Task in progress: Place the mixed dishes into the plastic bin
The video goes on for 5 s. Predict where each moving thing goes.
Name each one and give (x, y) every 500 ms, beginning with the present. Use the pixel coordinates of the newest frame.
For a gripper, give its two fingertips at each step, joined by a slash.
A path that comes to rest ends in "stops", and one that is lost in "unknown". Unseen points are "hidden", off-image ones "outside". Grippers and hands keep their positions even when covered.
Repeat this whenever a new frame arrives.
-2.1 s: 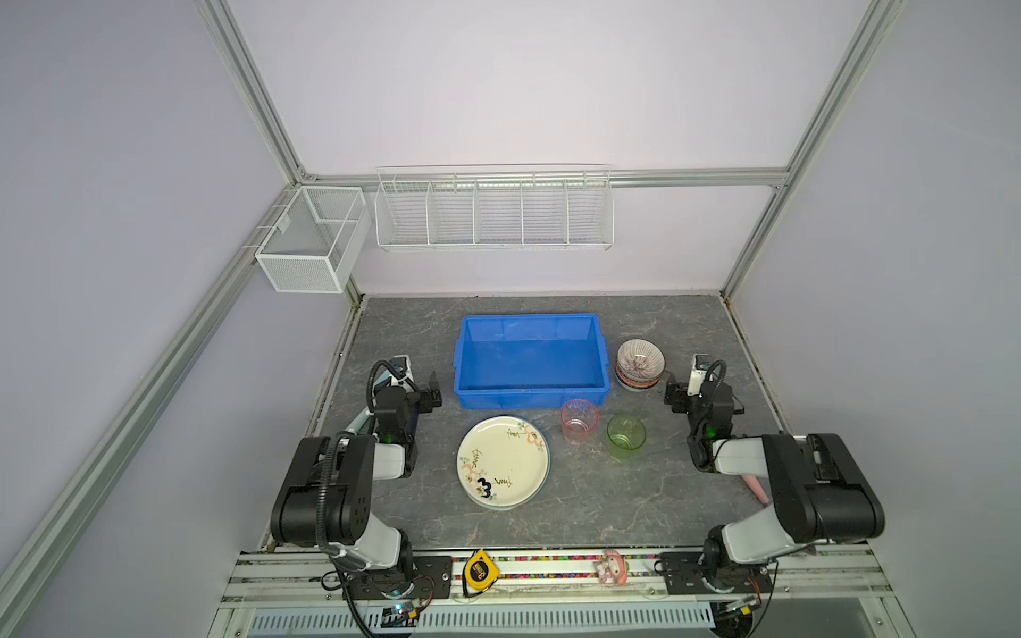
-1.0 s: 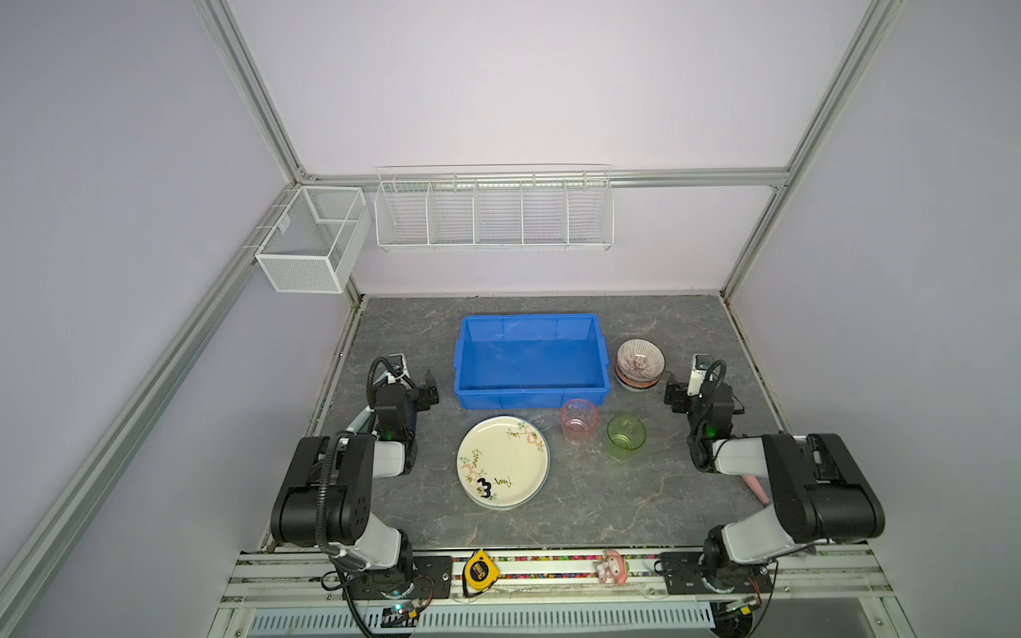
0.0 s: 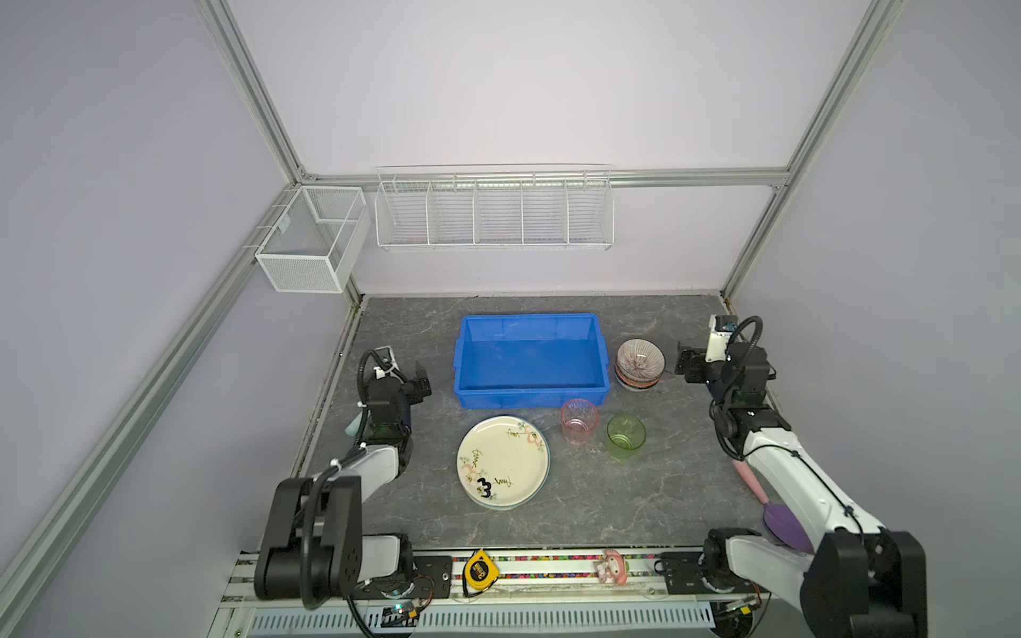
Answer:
robot's left gripper: (375, 373)/(416, 364) (329, 323)/(374, 299) (360, 370)/(404, 348) (430, 451)/(465, 425) (446, 471)/(475, 446) (450, 472)/(475, 451) (456, 466)/(479, 445) (456, 467)/(479, 446) (455, 468)/(478, 448) (457, 474)/(479, 452) (455, 477)/(477, 455)
robot's right gripper: (679, 343)/(717, 345) (694, 330)/(736, 332) (627, 371)/(664, 360) (548, 419)/(578, 401) (516, 415)/(544, 401) (509, 423)/(537, 413) (515, 430)/(546, 421) (513, 439)/(544, 430) (511, 443)/(543, 434) (510, 448)/(542, 439) (506, 449)/(538, 442)

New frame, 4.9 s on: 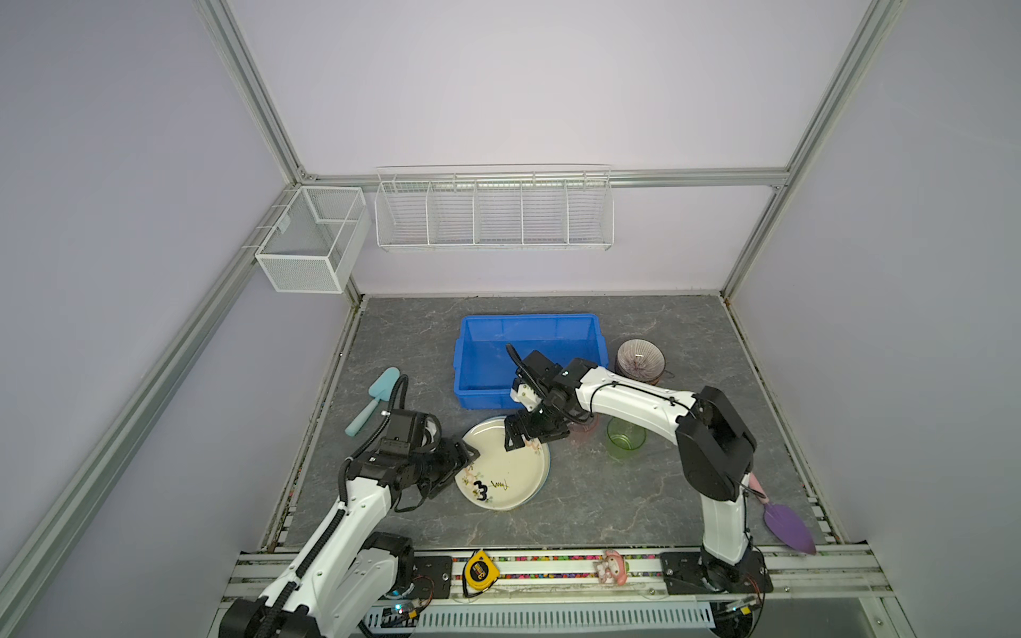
cream floral plate: (499, 464) (498, 464) (498, 463) (496, 458) (495, 453) (493, 449) (495, 430) (509, 391) (515, 383) stops
robot's left gripper: (455, 477)/(478, 455) (458, 481)/(477, 458) (457, 478)/(470, 463) (460, 467)/(466, 460) (460, 466)/(462, 464) (456, 457)/(457, 456) (457, 445)/(458, 444) (472, 397)/(473, 396) (477, 386)/(477, 385) stops
robot's right gripper: (506, 449)/(539, 442) (503, 450)/(535, 444) (503, 451)/(534, 445) (504, 452)/(536, 446) (503, 453)/(534, 447) (498, 440)/(530, 435) (520, 396)/(550, 397) (549, 380)/(568, 386) (547, 375)/(556, 380) stops

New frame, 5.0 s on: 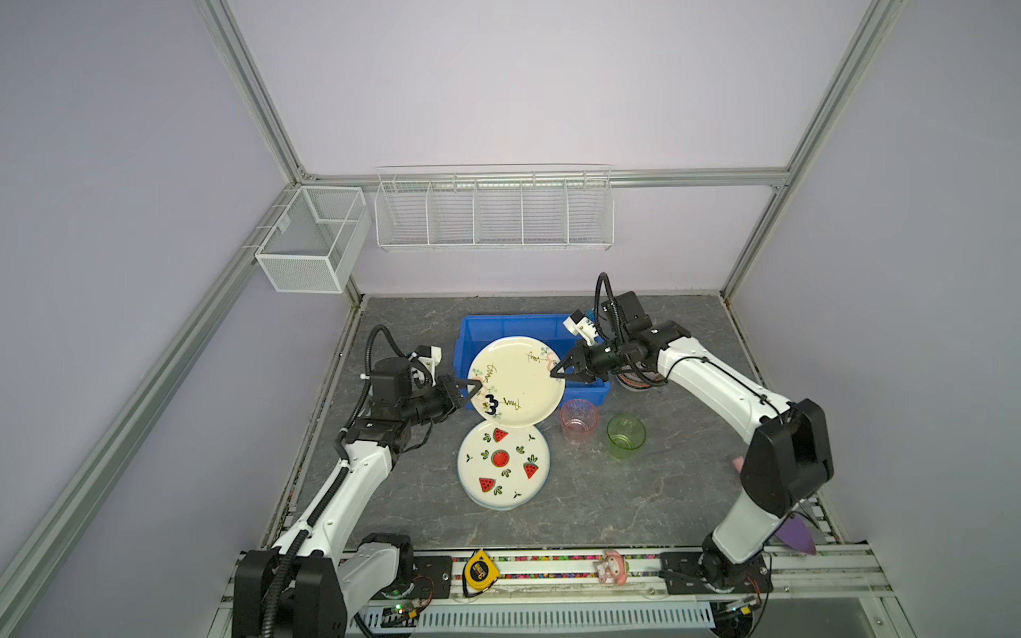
cream floral plate: (517, 381) (517, 376) (518, 355) (515, 347) (516, 357) stops
robot's left gripper: (478, 386)/(479, 385) (470, 388)/(485, 374) (439, 363)/(465, 346) (429, 363)/(459, 346) (428, 363)/(459, 346) (429, 365)/(460, 348) (430, 368)/(460, 351) (429, 374)/(460, 357) (409, 403)/(446, 382) (436, 453)/(467, 426) (453, 473)/(475, 443)
robot's right gripper: (551, 375)/(553, 376) (552, 370)/(553, 371) (551, 346)/(553, 347) (544, 343)/(546, 344) (543, 358)/(545, 359) (545, 357)/(547, 359) (550, 360)/(555, 364) (551, 353)/(563, 359) (529, 348)/(560, 349) (511, 414)/(543, 402) (509, 429)/(541, 416)

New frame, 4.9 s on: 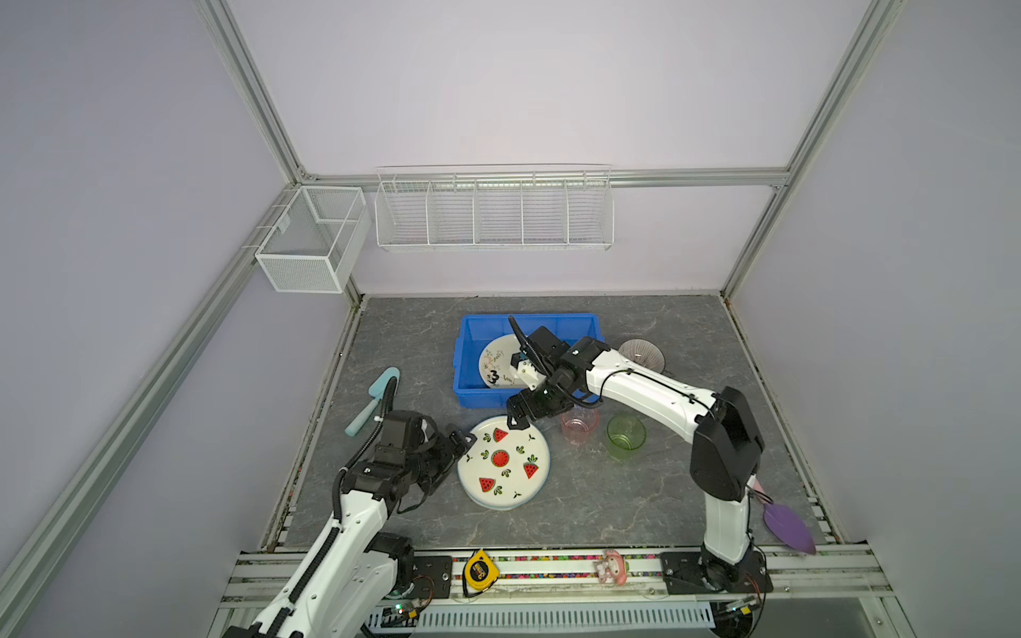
robot's left gripper: (450, 470)/(474, 439) (458, 475)/(478, 444) (458, 480)/(478, 449) (459, 480)/(478, 449) (459, 481)/(479, 450) (459, 482)/(478, 453) (459, 478)/(473, 457) (460, 475)/(471, 459) (464, 459)/(472, 447) stops
robot's right gripper: (510, 427)/(541, 414) (507, 438)/(538, 426) (506, 440)/(537, 428) (504, 440)/(536, 426) (502, 442)/(534, 429) (499, 442)/(531, 430) (499, 441)/(531, 430) (500, 440)/(531, 429) (494, 442)/(525, 432) stops

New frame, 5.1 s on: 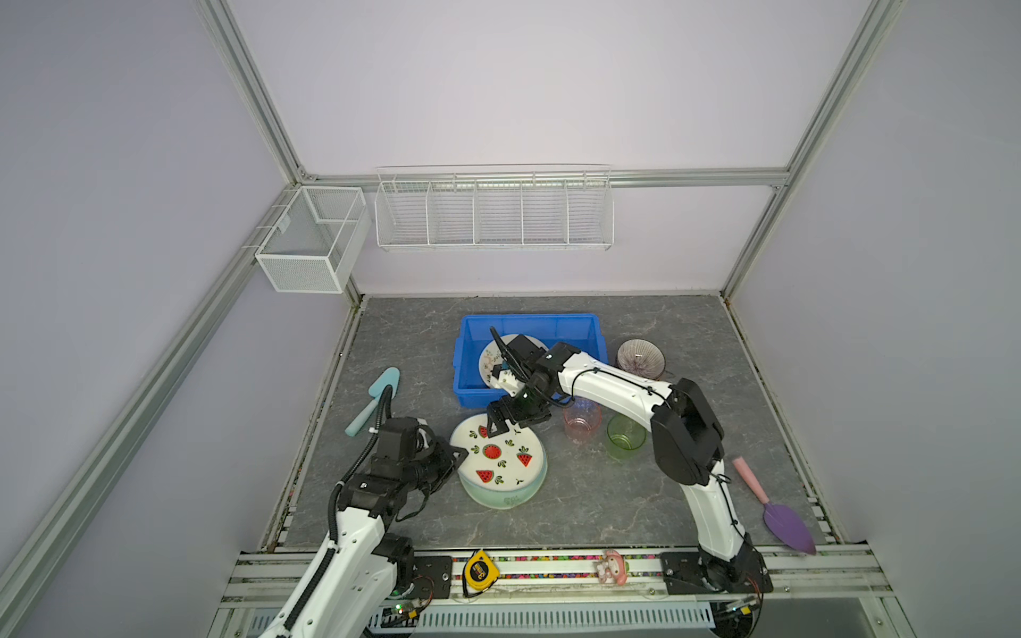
white watermelon-pattern plate: (498, 451) (501, 450) (514, 427) (522, 391) (528, 377) (528, 373) (528, 374) (528, 375) (527, 373) (526, 369) (526, 363)
robot's left gripper: (464, 456)/(466, 453) (467, 452)/(469, 450) (479, 429)/(480, 427) (488, 384)/(489, 383) (494, 377)/(495, 375) (494, 371)/(496, 370) (494, 371)/(496, 370) (493, 373)/(494, 371) (489, 377)/(496, 368) (484, 380)/(498, 365) (477, 381)/(496, 364)
robot's right gripper: (489, 435)/(520, 426) (509, 386)/(538, 385) (535, 381)/(561, 388) (551, 376)/(571, 383) (549, 364)/(563, 373) (550, 358)/(559, 364) stops

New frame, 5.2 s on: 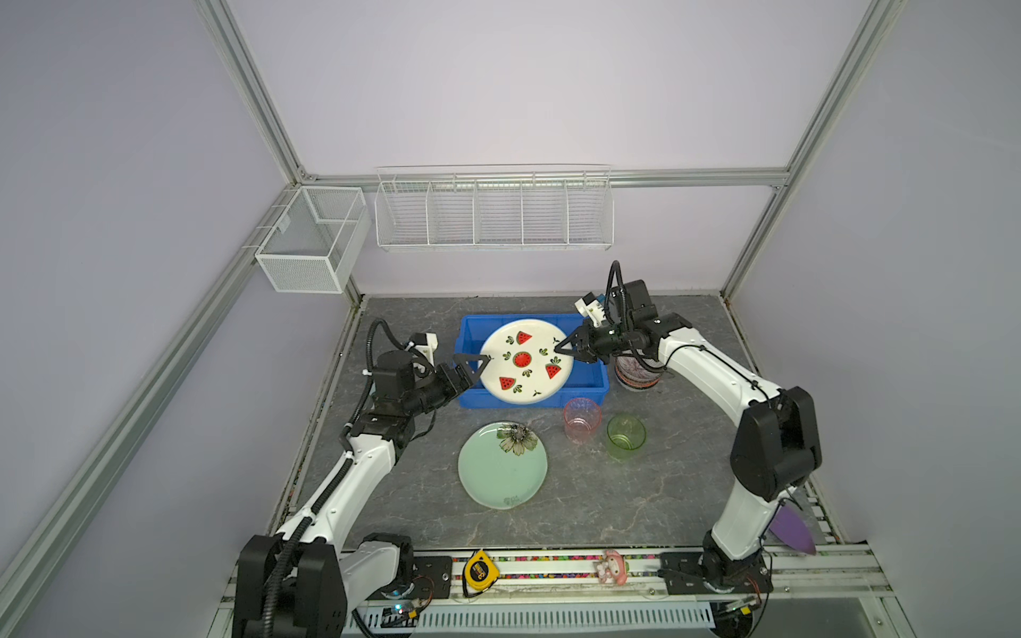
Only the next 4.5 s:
white watermelon-pattern plate: (526, 360) (520, 352) (517, 354) (516, 356) (515, 359) (511, 360) stops
robot's left gripper: (465, 376)/(485, 359) (444, 371)/(469, 355) (443, 374)/(468, 357) (443, 374)/(468, 357) (443, 375)/(468, 358) (443, 376)/(468, 359) (443, 376)/(468, 359) (440, 380)/(466, 362) (423, 412)/(453, 387) (433, 468)/(462, 438)
robot's right gripper: (556, 350)/(558, 351) (546, 334)/(548, 336) (541, 347)/(544, 348) (537, 344)/(542, 348) (536, 349)/(547, 356) (532, 358)/(546, 364) (530, 357)/(546, 360) (527, 356)/(543, 360) (530, 344)/(547, 345) (518, 393)/(547, 384)

